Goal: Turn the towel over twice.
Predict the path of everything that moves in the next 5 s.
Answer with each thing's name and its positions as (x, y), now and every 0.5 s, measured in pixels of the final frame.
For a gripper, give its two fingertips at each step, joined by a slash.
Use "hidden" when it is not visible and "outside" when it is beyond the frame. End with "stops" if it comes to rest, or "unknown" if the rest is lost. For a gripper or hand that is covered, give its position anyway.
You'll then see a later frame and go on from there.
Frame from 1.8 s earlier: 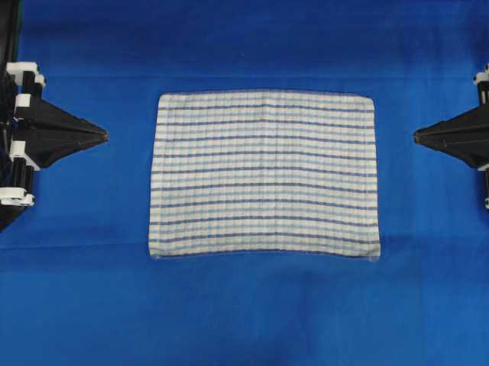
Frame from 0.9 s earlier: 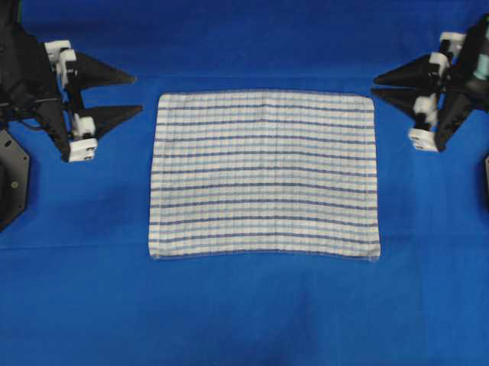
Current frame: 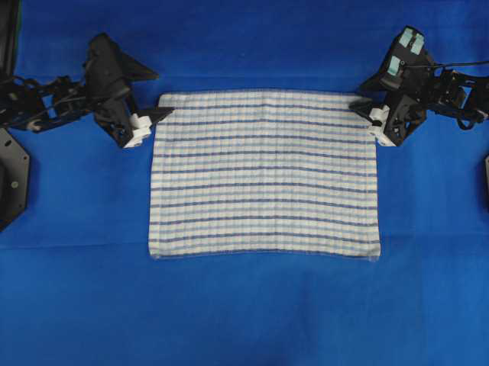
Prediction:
blue-striped white towel: (264, 172) (264, 170) (264, 136) (261, 62) (260, 23) (265, 37) (261, 116) (261, 146) (260, 175) stops
robot's left gripper: (162, 65)/(180, 105) (172, 87)/(174, 91) (168, 51)/(170, 55) outside outside outside (153, 104)/(154, 109) (159, 191)/(159, 195) (170, 239)/(169, 243) (173, 229)/(167, 256) (176, 214)/(166, 260)
robot's right gripper: (349, 116)/(367, 82) (354, 105)/(360, 93) (356, 72)/(364, 61) outside outside (378, 30)/(385, 12) (367, 151)/(368, 134) (360, 216)/(360, 201) (359, 254)/(358, 239) (359, 255)/(358, 239) (357, 261)/(354, 214)

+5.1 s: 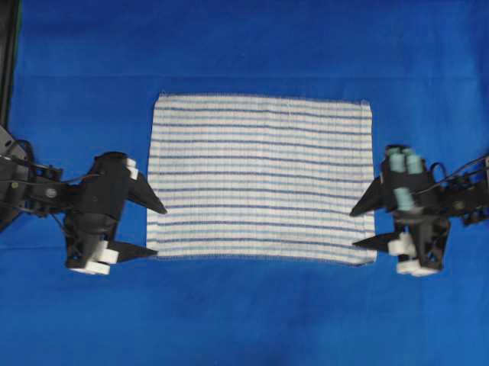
blue-striped white towel: (261, 178) (261, 178) (261, 178) (261, 178) (261, 178) (261, 160) (261, 143) (260, 74) (261, 21) (260, 17) (258, 54)
robot's left gripper: (174, 209)/(163, 257) (147, 159)/(136, 212) (150, 129)/(147, 181) (164, 87)/(174, 129) (167, 74)/(180, 111) (171, 91)/(173, 96) (166, 65)/(168, 70) outside outside outside (137, 39)/(139, 45)
robot's right gripper: (356, 253)/(352, 205) (376, 199)/(372, 144) (363, 176)/(365, 124) (348, 128)/(363, 87) (345, 121)/(361, 86) (349, 110)/(354, 98) (355, 84)/(361, 73) outside outside outside (377, 68)/(383, 51)

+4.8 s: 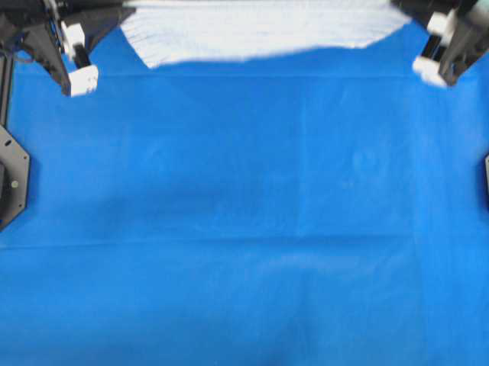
blue-striped white towel: (259, 26) (256, 88) (254, 130) (251, 154) (248, 175) stops
robot's left gripper: outside (144, 89)/(146, 95) (158, 176)/(157, 181) (162, 229)/(160, 234) (158, 242)/(156, 248) (166, 223)/(149, 269) (166, 195)/(152, 245) (118, 127)/(112, 182) (74, 123)/(68, 177) (72, 130)/(66, 181) (72, 130)/(66, 181)
robot's right gripper: (388, 13)/outside (369, 127)/(373, 111) (355, 205)/(355, 189) (343, 249)/(342, 234) (342, 257)/(341, 242) (341, 275)/(336, 229) (341, 237)/(337, 185) (396, 165)/(399, 108) (448, 152)/(453, 99) (441, 160)/(446, 112) (441, 160)/(445, 112)

